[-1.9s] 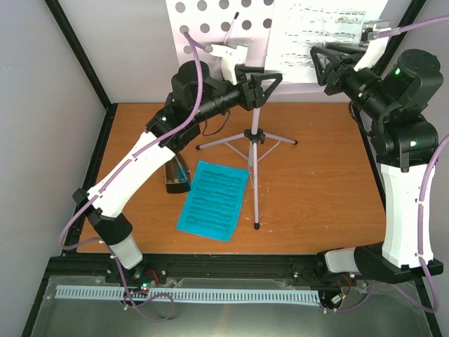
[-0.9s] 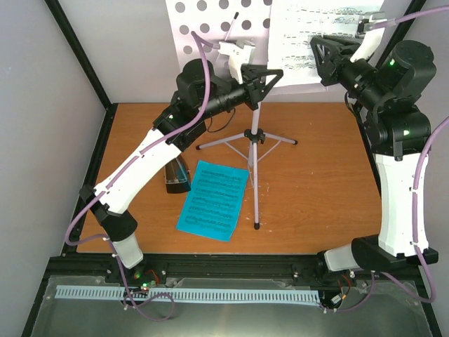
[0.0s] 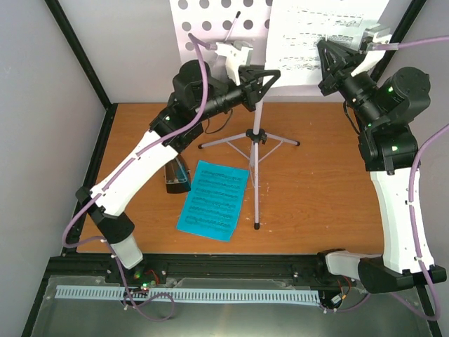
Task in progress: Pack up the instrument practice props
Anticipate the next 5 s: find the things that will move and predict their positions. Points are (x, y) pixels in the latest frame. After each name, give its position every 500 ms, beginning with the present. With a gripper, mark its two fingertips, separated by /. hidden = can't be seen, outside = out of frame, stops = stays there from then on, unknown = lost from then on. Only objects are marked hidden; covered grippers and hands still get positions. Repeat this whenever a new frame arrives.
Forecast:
white sheet music page: (325, 35) (217, 39) (232, 102) (262, 140) (254, 160) (233, 179) (215, 196) stops
robot's left gripper: (279, 73)/(279, 73) (210, 79)/(210, 79) (218, 162)/(218, 162) (230, 184)/(230, 184) (226, 192)/(226, 192) (198, 206)/(198, 206) (191, 216)/(203, 211) (181, 177)/(198, 177) (180, 142)/(200, 149) (177, 134)/(200, 145) (179, 137)/(201, 148)
robot's right gripper: (320, 43)/(320, 43) (319, 42)/(320, 41) (297, 71)/(322, 65) (286, 134)/(302, 131) (279, 146)/(295, 147) (279, 146)/(297, 148) (279, 149)/(298, 151) (275, 156)/(290, 161) (266, 149)/(275, 149) (261, 141)/(263, 140) (264, 143)/(265, 142)

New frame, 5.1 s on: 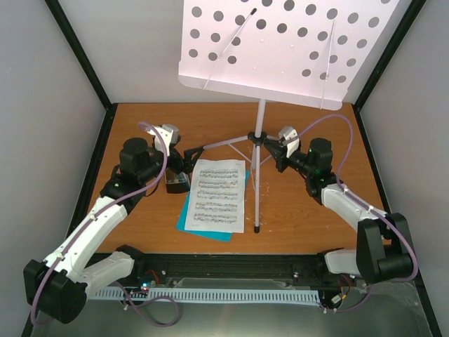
robot's right gripper: (266, 144)/(267, 143) (267, 142)/(287, 130) (273, 142)/(278, 156) (272, 134)/(270, 150) (266, 137)/(265, 146) (266, 138)/(266, 145) (265, 139)/(266, 145) (267, 136)/(266, 150) (268, 139)/(268, 148) stops

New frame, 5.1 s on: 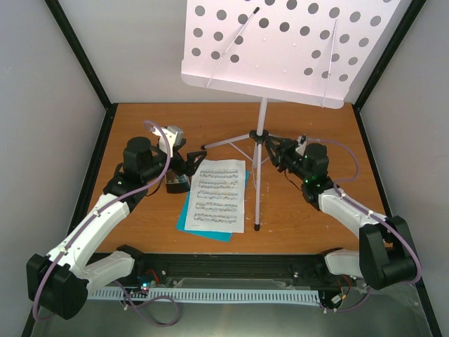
pink tripod music stand: (278, 72) (278, 72) (282, 75) (287, 78) (289, 79) (290, 79) (290, 79) (290, 79) (291, 80) (292, 83) (290, 89)
robot's left gripper: (185, 141)/(205, 152) (185, 141)/(205, 153) (186, 141)/(206, 153) (187, 141)/(206, 153) (184, 142)/(205, 153) (193, 130)/(211, 140) (244, 161)/(255, 170) (261, 172)/(269, 178) (264, 174)/(270, 178) (267, 176)/(269, 177) (263, 180)/(265, 181)
robot's right gripper: (267, 138)/(266, 144) (268, 136)/(268, 141) (270, 138)/(270, 139) (274, 144)/(275, 144) (272, 147)/(285, 140) (288, 149)/(305, 144) (283, 125)/(291, 118) (276, 115)/(277, 106) (268, 114)/(268, 108) (267, 116)/(267, 112) (267, 123)/(268, 119)

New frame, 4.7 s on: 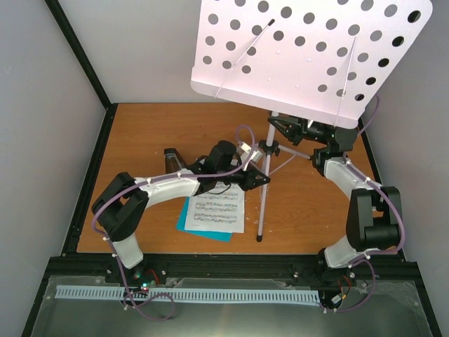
white sheet music page: (217, 196) (217, 196) (217, 196) (217, 196) (217, 196) (217, 196) (217, 196) (217, 196) (216, 198) (213, 210) (210, 222)
blue sheet music page: (213, 201) (213, 201) (213, 201) (213, 201) (213, 201) (213, 201) (213, 201) (213, 201) (213, 202) (211, 211) (210, 221)
pink tripod music stand: (293, 84) (288, 93) (298, 94) (298, 95) (303, 96) (296, 92) (286, 87) (286, 88) (287, 88) (289, 87) (292, 87)
robot's left gripper: (267, 177)/(268, 179) (264, 179)/(265, 181) (258, 187)/(259, 189) (257, 189)/(258, 191) (254, 184)/(256, 186) (254, 183)/(255, 185) (256, 179)/(258, 181) (256, 179)/(258, 181) (257, 180)/(258, 181) (259, 178)/(260, 179) (262, 172)/(264, 174)
robot's right gripper: (268, 118)/(268, 115) (263, 126)/(264, 121) (264, 129)/(266, 125) (265, 131)/(267, 128) (262, 146)/(272, 135) (269, 153)/(282, 144) (272, 149)/(285, 145) (270, 154)/(280, 151) (264, 136)/(272, 129) (260, 122)/(263, 117) (263, 128)/(265, 124)

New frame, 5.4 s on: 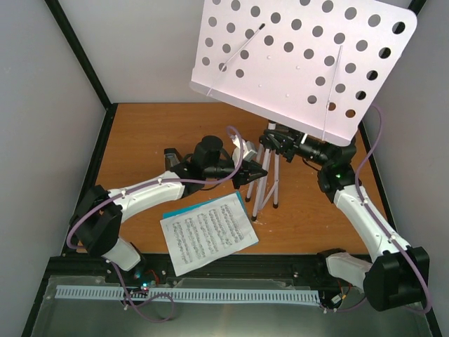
white sheet music page: (208, 233) (208, 233) (208, 233) (208, 233) (198, 238) stops
pink tripod music stand: (294, 87) (291, 93) (287, 91) (288, 93) (294, 89) (308, 81) (297, 116) (293, 136) (294, 148) (290, 152) (286, 153)
robot's left gripper: (265, 168)/(266, 170) (261, 170)/(262, 173) (261, 170)/(262, 173) (261, 171)/(262, 174) (261, 173)/(262, 176) (270, 168)/(270, 170) (266, 197)/(268, 197) (263, 202)/(265, 202) (259, 187)/(266, 189) (235, 153)/(249, 162) (204, 139)/(223, 148)
robot's right gripper: (264, 131)/(267, 128) (262, 152)/(271, 137) (258, 154)/(269, 138) (254, 159)/(265, 146) (249, 158)/(253, 151) (259, 149)/(265, 145) (259, 181)/(265, 184) (259, 188)/(265, 192) (266, 194)/(273, 199) (263, 191)/(270, 196) (267, 179)/(287, 185)

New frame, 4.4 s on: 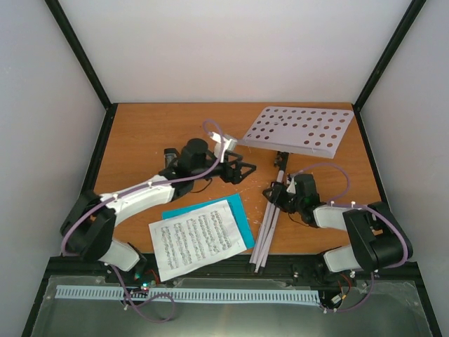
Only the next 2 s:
robot's left gripper: (241, 157)/(255, 167) (207, 140)/(225, 149) (187, 112)/(206, 118) (93, 142)/(112, 129) (108, 166)/(129, 156)
robot's right gripper: (264, 192)/(271, 197) (266, 181)/(283, 187) (277, 157)/(300, 161) (321, 139)/(348, 146) (316, 163)/(342, 169)

